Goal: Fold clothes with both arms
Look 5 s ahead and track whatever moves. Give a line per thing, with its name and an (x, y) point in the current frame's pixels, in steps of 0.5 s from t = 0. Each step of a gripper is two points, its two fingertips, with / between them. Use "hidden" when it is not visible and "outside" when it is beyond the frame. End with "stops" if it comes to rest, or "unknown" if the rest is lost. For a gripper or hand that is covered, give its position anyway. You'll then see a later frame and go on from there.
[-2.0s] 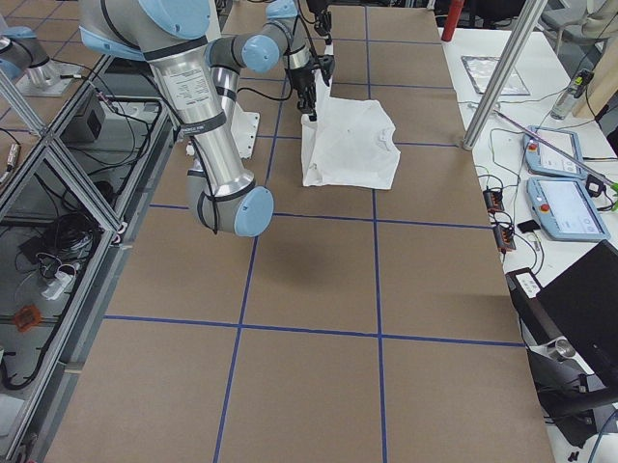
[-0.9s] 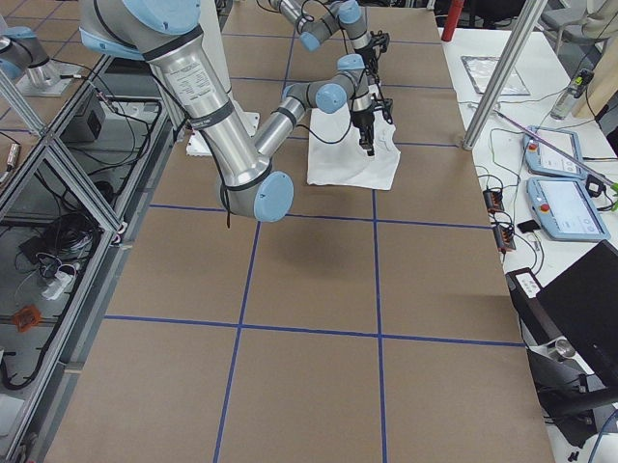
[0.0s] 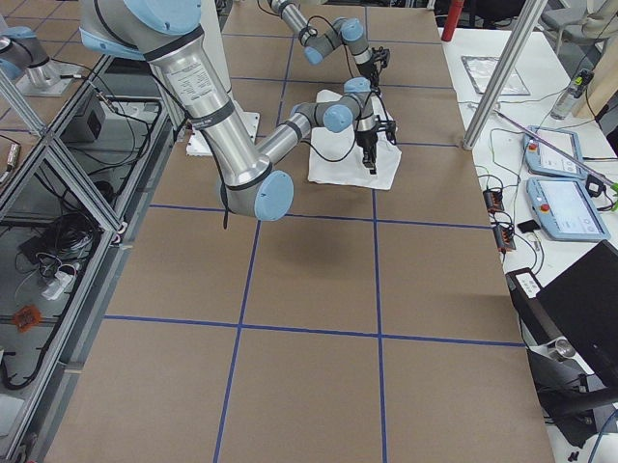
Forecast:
white T-shirt: (353, 143) (353, 143) (353, 143) (353, 143) (353, 143) (355, 139) (358, 127) (371, 121) (387, 119) stops
robot's left gripper: (379, 95)/(379, 95) (378, 94)/(378, 95) (365, 85)/(361, 92) (337, 91)/(330, 100) (324, 102)/(322, 106) (323, 103)/(323, 104) (353, 86)/(353, 87) (393, 82)/(393, 82) (417, 84)/(416, 84) (420, 72)/(416, 83) (415, 65)/(409, 77)
robot's right gripper: (373, 174)/(373, 174) (376, 173)/(376, 174) (379, 163)/(377, 172) (377, 157)/(375, 172) (376, 158)/(374, 172) (376, 158)/(374, 172) (375, 157)/(373, 172) (373, 155)/(371, 170) (372, 154)/(370, 169) (366, 144)/(360, 159) (355, 140)/(344, 152)

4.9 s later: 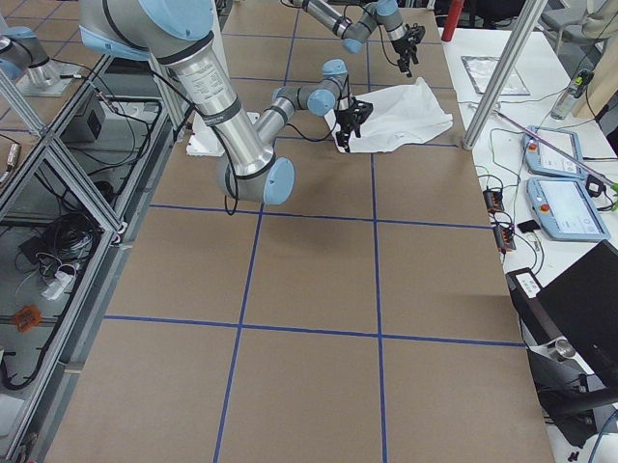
white T-shirt: (391, 118) (391, 118) (391, 118) (390, 118) (379, 123) (368, 129) (364, 131) stops
robot's right gripper: (358, 139)/(348, 152) (348, 143)/(337, 153) (345, 145)/(336, 153) (343, 149)/(342, 149) (332, 145)/(332, 145) (306, 139)/(306, 140) (310, 132)/(305, 138) (332, 121)/(324, 135) (356, 119)/(350, 132) (367, 120)/(361, 133) (363, 126)/(362, 134)

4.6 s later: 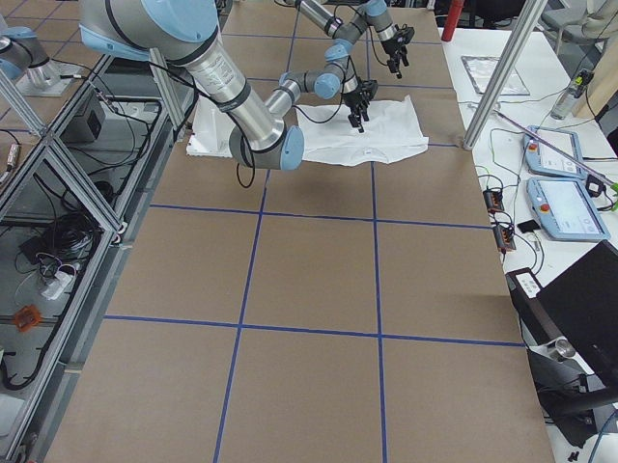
robot's left gripper: (406, 68)/(400, 79) (406, 68)/(400, 79) (405, 67)/(399, 79) (405, 67)/(399, 79) (404, 67)/(398, 79) (403, 67)/(397, 78) (403, 67)/(397, 78) (403, 67)/(396, 78) (391, 70)/(384, 80) (354, 91)/(347, 97) (330, 99)/(325, 107)
robot's right gripper: (367, 121)/(362, 133) (363, 126)/(362, 133) (359, 129)/(359, 134) (358, 132)/(358, 132) (354, 142)/(354, 142) (355, 153)/(355, 153) (359, 138)/(358, 149) (345, 134)/(342, 150) (329, 134)/(325, 151) stops

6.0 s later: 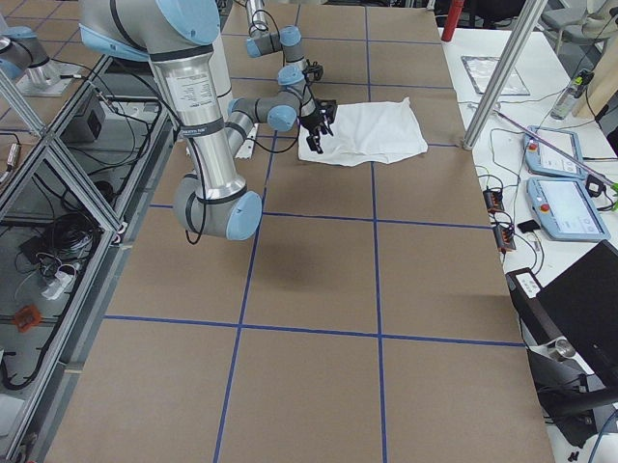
robot's right gripper: (325, 136)/(321, 153) (325, 136)/(321, 153) (327, 137)/(321, 154) (323, 144)/(314, 155) (317, 153)/(306, 163) (315, 151)/(304, 161) (311, 148)/(300, 157) (311, 144)/(299, 153) (311, 147)/(299, 155) (312, 147)/(301, 155) (310, 149)/(308, 151)

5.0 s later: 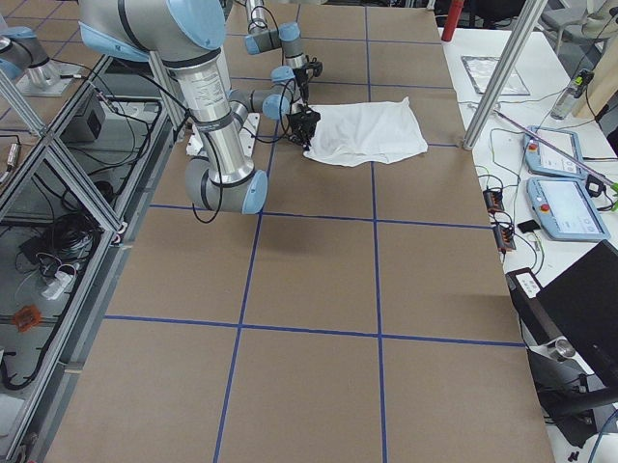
white T-shirt: (363, 133) (354, 131) (345, 128) (336, 128) (334, 128) (339, 128) (343, 127) stops
robot's left gripper: (307, 111)/(307, 112) (306, 109)/(306, 109) (296, 89)/(296, 89) (287, 69)/(287, 69) (315, 81)/(315, 81) (349, 87)/(349, 87) (363, 96)/(363, 96) (369, 94)/(368, 98) (361, 85)/(355, 96) (349, 102)/(343, 114) (373, 103)/(370, 116)
robot's right gripper: (310, 149)/(308, 151) (311, 145)/(310, 147) (300, 121)/(299, 122) (291, 108)/(289, 109) (313, 117)/(311, 118) (334, 118)/(333, 120) (350, 125)/(349, 127) (359, 122)/(355, 128) (359, 112)/(349, 128) (354, 114)/(345, 131) (353, 116)/(345, 132)

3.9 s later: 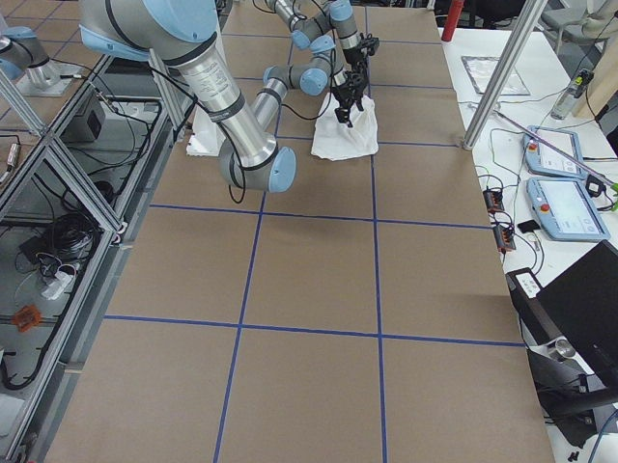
robot's left gripper: (366, 83)/(361, 93) (349, 98)/(343, 110) (363, 103)/(360, 116) (393, 95)/(392, 110) (400, 72)/(394, 84) (397, 65)/(390, 76) (395, 64)/(388, 75) (394, 63)/(387, 75) (394, 63)/(387, 75) (394, 64)/(387, 75) (383, 77)/(378, 87)
robot's right gripper: (361, 113)/(351, 128) (354, 114)/(346, 131) (353, 115)/(345, 132) (353, 117)/(344, 133) (356, 118)/(346, 133) (366, 126)/(356, 138) (368, 133)/(362, 140) (367, 138)/(367, 138) (372, 146)/(372, 146) (374, 150)/(373, 151) (384, 133)/(376, 143)

